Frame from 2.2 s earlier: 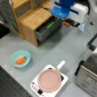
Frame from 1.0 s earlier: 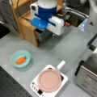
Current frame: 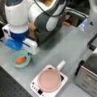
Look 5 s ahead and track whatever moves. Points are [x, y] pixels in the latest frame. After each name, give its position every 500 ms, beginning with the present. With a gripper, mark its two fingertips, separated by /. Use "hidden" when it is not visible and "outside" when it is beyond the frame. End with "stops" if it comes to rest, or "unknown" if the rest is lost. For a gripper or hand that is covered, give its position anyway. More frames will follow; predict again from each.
gripper: [18, 47]/[29, 54] [14, 53]/[25, 60] [13, 53]/[24, 59] [14, 54]/[25, 59] [16, 55]/[26, 60] [15, 54]/[25, 59] [15, 54]/[25, 59] [17, 54]/[26, 60] [17, 55]/[26, 61] [17, 56]/[25, 62] [17, 56]/[25, 62]

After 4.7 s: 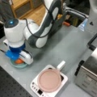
orange toy carrot: [20, 61] [20, 61] [20, 60] [20, 60] [21, 60] [27, 65] [37, 73] [49, 82] [49, 82] [48, 82] [48, 81]
gripper: [17, 56]/[25, 62] [19, 57]/[27, 63] [22, 61]/[26, 63] [22, 60]/[26, 63] [22, 56]/[25, 58] [26, 59]/[30, 62] [38, 69]/[43, 72] [52, 77]/[57, 81] [50, 77]/[55, 81] [49, 77]/[54, 81] [47, 76]/[54, 81]

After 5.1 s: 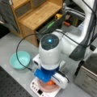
gripper: [46, 76]/[54, 82] [45, 74]/[56, 83] [45, 68]/[57, 76] [46, 59]/[58, 67] [48, 43]/[60, 50] [54, 26]/[65, 32] [54, 23]/[64, 28] [51, 21]/[62, 27] [50, 23]/[60, 28] [51, 25]/[61, 30] [52, 26]/[62, 32]

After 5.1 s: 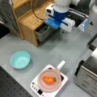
grey fabric drawer: [48, 25] [51, 27] [54, 28] [56, 29] [56, 30] stops
green toy vegetable: [51, 26] [54, 27] [56, 29] [59, 31] [59, 31] stops
gripper: [53, 26]/[63, 32] [57, 27]/[66, 34] [60, 29]/[69, 36] [62, 30]/[72, 37] [62, 32]/[72, 39] [61, 32]/[71, 39] [60, 31]/[70, 38] [60, 31]/[70, 38] [59, 32]/[70, 38] [59, 32]/[70, 37] [58, 30]/[69, 36]

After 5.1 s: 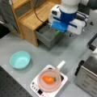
gripper: [58, 30]/[70, 35] [60, 33]/[72, 39] [59, 45]/[71, 51] [54, 54]/[66, 61] [54, 59]/[64, 69] [47, 64]/[55, 74] [46, 66]/[55, 76] [47, 69]/[56, 79] [46, 71]/[54, 82] [45, 72]/[53, 83] [46, 73]/[54, 84]

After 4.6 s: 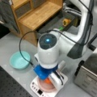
orange toy carrot: [49, 79] [49, 79] [48, 79] [47, 79] [46, 79] [46, 77] [47, 73] [48, 69] [50, 65] [51, 61] [51, 57]
gripper: [45, 72]/[54, 83] [46, 73]/[54, 84] [46, 73]/[53, 83] [48, 76]/[51, 80] [48, 76]/[51, 80] [47, 72]/[51, 76] [48, 69]/[52, 73] [48, 65]/[53, 68] [49, 61]/[55, 62] [48, 57]/[54, 57] [48, 52]/[53, 50]

